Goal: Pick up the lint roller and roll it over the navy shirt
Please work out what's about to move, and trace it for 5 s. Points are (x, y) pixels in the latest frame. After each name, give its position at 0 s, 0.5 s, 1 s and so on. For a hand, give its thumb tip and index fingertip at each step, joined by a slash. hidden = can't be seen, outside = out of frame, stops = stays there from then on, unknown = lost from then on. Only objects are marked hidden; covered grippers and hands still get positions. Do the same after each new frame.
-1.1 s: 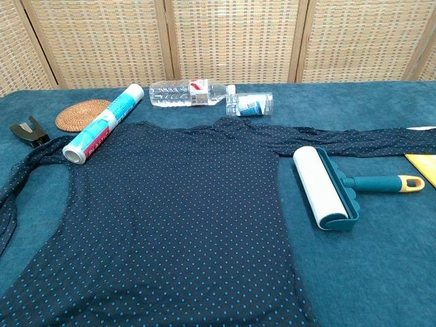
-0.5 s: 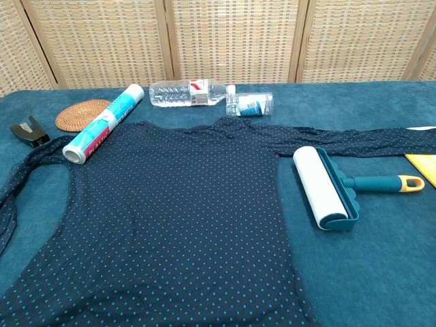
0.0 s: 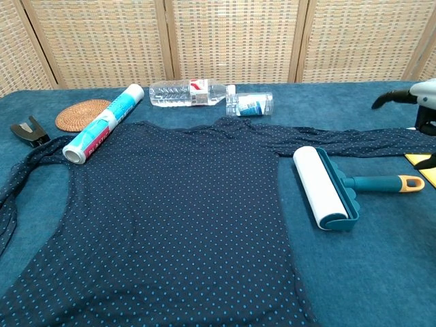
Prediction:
teal and white lint roller: (343, 187) (343, 187) (343, 187) (343, 187) (334, 174) (320, 159) (305, 148) (297, 151) (262, 166) (230, 177) (239, 168)
five-fingered robot hand: (415, 168)/(373, 108) (390, 190)/(359, 153) (373, 192)/(352, 167) (363, 196)/(352, 177) (355, 179)/(345, 163) (338, 159)/(328, 144) (319, 142)/(308, 130) (303, 142)/(293, 130) (266, 157)/(255, 146) (233, 168)/(223, 157) (242, 157)/(232, 145)

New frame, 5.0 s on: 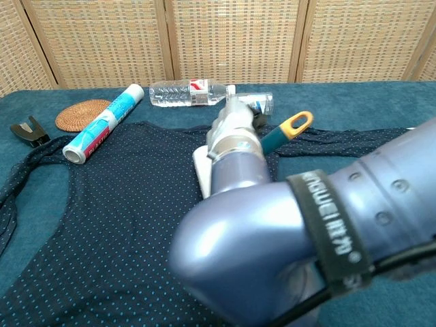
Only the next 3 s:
teal and white lint roller: (239, 168) (289, 155) (270, 166) (220, 185) (227, 183) (300, 155) (322, 157)
five-fingered robot hand: (242, 157)/(232, 145) (291, 144)/(279, 133) (272, 157)/(261, 146) (222, 176)/(211, 163) (229, 173)/(218, 161) (302, 146)/(288, 136) (332, 135)/(305, 108)

